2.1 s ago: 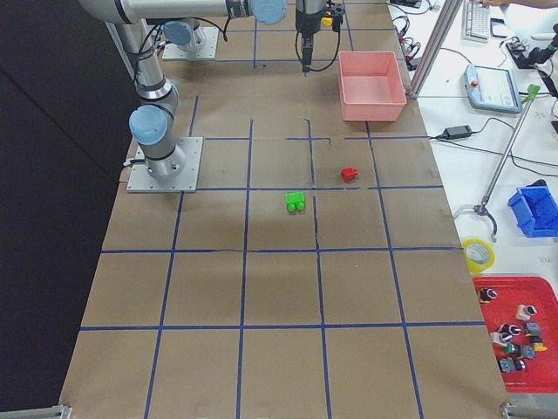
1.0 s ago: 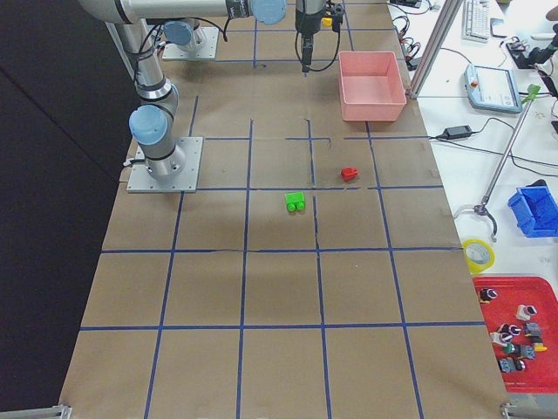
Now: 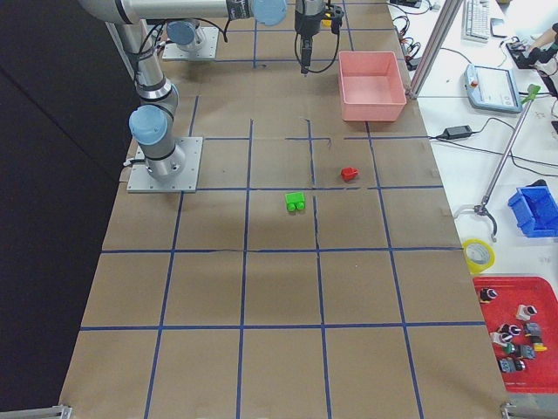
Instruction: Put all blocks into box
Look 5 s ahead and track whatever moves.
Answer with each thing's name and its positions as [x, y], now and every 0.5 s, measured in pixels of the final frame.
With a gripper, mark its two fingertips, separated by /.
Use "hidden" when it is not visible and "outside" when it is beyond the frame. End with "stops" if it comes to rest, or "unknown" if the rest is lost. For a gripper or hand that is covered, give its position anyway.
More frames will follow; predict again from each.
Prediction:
robot's left gripper: outside outside outside outside outside outside/[280, 7] [284, 7]/[277, 13] [284, 7]/[276, 14] [284, 11]/[276, 17] [281, 13]/[274, 19] [280, 15]/[275, 19]
robot's right gripper: [305, 56]/[304, 74] [304, 59]/[303, 76] [304, 64]/[304, 82] [306, 96]/[310, 116] [306, 139]/[312, 161] [305, 167]/[310, 188] [297, 182]/[300, 203] [291, 190]/[293, 211] [291, 194]/[293, 216] [290, 195]/[292, 216] [292, 199]/[293, 214]

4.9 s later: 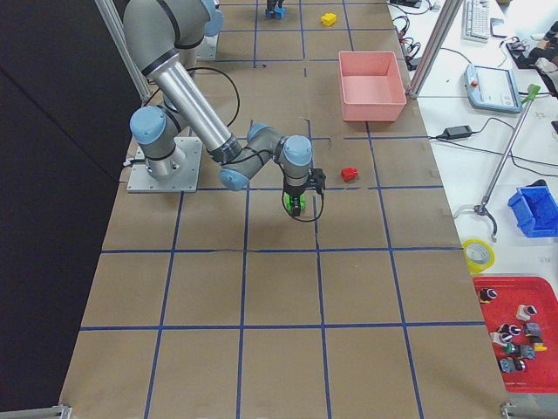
green block: [295, 202] [298, 202] [309, 183] [327, 153] [339, 115] [352, 79] [366, 68] [360, 88] [358, 94] [358, 94] hidden
robot's left gripper: [280, 14]/[274, 19] [280, 14]/[275, 18] [280, 11]/[275, 16] outside/[285, 4] outside outside/[335, 1] [350, 4]/[347, 11] [354, 11]/[352, 18] [357, 24]/[358, 31] [361, 47]/[363, 54] [366, 64]/[370, 72]
robot's right gripper: [291, 197]/[293, 216] [292, 201]/[294, 214] [301, 192]/[303, 206] [322, 155]/[326, 169] [339, 108]/[340, 123] [349, 75]/[349, 88] [363, 65]/[363, 78] [365, 61]/[365, 79] [368, 72]/[372, 91] [364, 103]/[368, 122] [357, 134]/[362, 152]

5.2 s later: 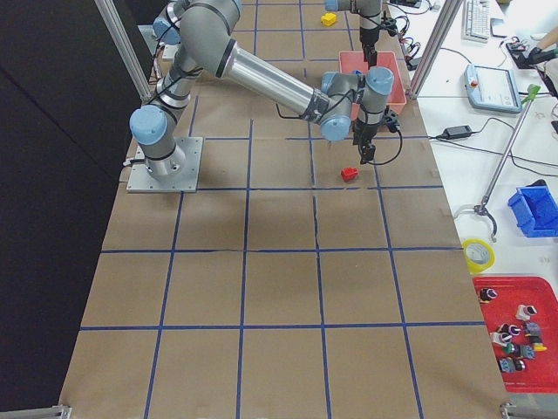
red block: [349, 174] [349, 174] [348, 173] [348, 172] [351, 158] [355, 124] [360, 79] [363, 64] [372, 80] [380, 96] [380, 96]
robot's left gripper: [367, 63]/[371, 73] [371, 37]/[375, 48] outside/[370, 4] outside outside outside outside/[339, 4] [321, 11]/[335, 14] [322, 16]/[337, 19] [321, 20]/[336, 23] [322, 22]/[334, 25]
robot's right gripper: [356, 145]/[362, 163] [351, 160]/[358, 178] [342, 163]/[349, 182] [342, 171]/[345, 178] [346, 161]/[349, 168] [350, 120]/[352, 128] [355, 74]/[356, 81] [359, 63]/[358, 70] [366, 60]/[367, 72] [358, 60]/[361, 77] [331, 49]/[333, 67]

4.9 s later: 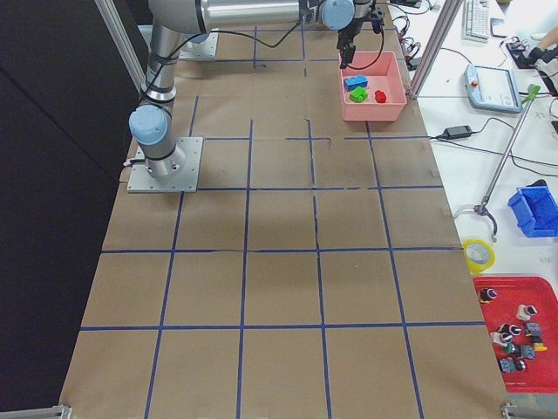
yellow block: hidden hidden hidden hidden [335, 10] [351, 20] [367, 30] [375, 50] [374, 72] [380, 74] [380, 74]
robot's left gripper: [321, 21]/[334, 25] [324, 23]/[332, 25] [326, 24]/[330, 25] [326, 22]/[328, 23] [332, 10]/[333, 11] outside [367, 23]/[368, 23] [369, 51]/[370, 51] [367, 46]/[374, 52] [358, 22]/[368, 32] outside/[340, 5]
robot's right gripper: [340, 53]/[344, 71] [307, 48]/[309, 66] [291, 57]/[292, 74] [282, 60]/[282, 77] [285, 61]/[285, 78] stops

